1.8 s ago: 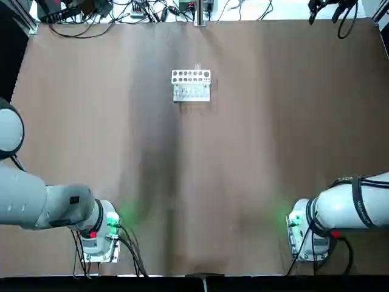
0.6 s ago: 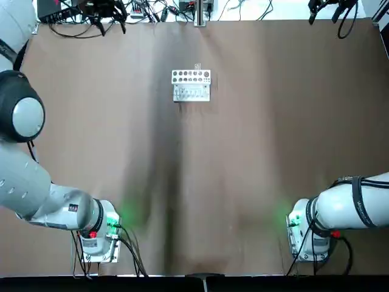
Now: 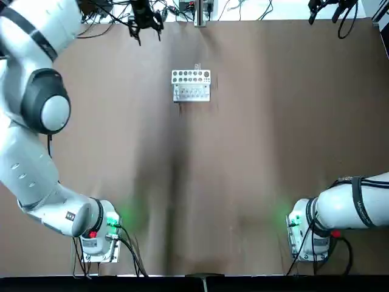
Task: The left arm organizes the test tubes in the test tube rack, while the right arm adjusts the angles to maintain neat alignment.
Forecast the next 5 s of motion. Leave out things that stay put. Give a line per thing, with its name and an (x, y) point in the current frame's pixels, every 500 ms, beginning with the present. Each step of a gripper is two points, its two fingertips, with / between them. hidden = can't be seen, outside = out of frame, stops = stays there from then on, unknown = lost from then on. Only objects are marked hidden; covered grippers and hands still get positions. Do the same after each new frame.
left gripper: (140, 46)/(160, 41) (156, 51)/(175, 46) (169, 59)/(187, 55) (176, 67)/(194, 65) (180, 72)/(197, 71) (184, 75)/(196, 74) (186, 75)/(194, 75) (187, 76)/(194, 76) (187, 78)/(194, 77) stops

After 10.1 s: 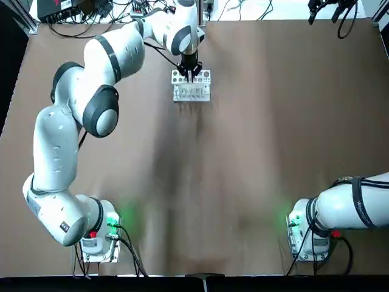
clear glass test tube: (190, 85) (190, 85) (190, 85) (191, 84) (191, 83) (191, 82) (191, 81) (191, 79) (191, 77) (190, 73) (189, 69)
left gripper: (188, 83)/(192, 83) (188, 83)/(192, 83) (188, 83)/(192, 83) (189, 82)/(193, 82) (189, 81)/(193, 81) (189, 81)/(193, 80) (188, 79)/(193, 78) (188, 78)/(192, 77) (188, 75)/(192, 74) (187, 71)/(192, 71) (187, 68)/(191, 68)

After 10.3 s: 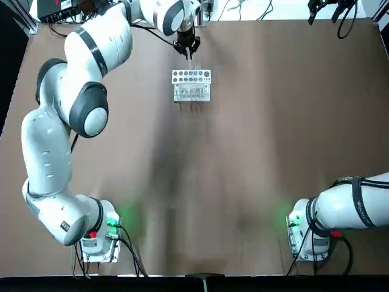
clear glass test tube: (190, 61) (190, 62) (189, 62) (189, 63) (188, 64) (189, 71) (190, 77) stops
left gripper: (187, 60)/(191, 60) (187, 60)/(191, 60) (186, 61)/(191, 61) (186, 61)/(191, 61) (186, 62)/(190, 62) (185, 62)/(192, 61) (184, 62)/(194, 60) (165, 33)/(184, 29) outside outside outside
right gripper: (311, 24)/(334, 23) (311, 24)/(334, 23) (311, 24)/(334, 23) (311, 24)/(334, 23) (311, 24)/(334, 23) (310, 24)/(333, 23) (310, 24)/(333, 23) (304, 27)/(327, 25) (276, 39)/(297, 35) (241, 51)/(260, 52) (204, 60)/(224, 62)

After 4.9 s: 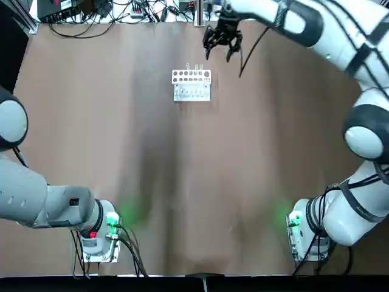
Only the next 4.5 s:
right gripper: (207, 60)/(227, 62) (186, 60)/(205, 63) (177, 57)/(192, 61) (177, 61)/(184, 62) (179, 63)/(183, 63) (180, 64)/(185, 64) (182, 65)/(187, 65) (183, 67)/(188, 67) (185, 66)/(189, 66) (187, 65)/(191, 65)

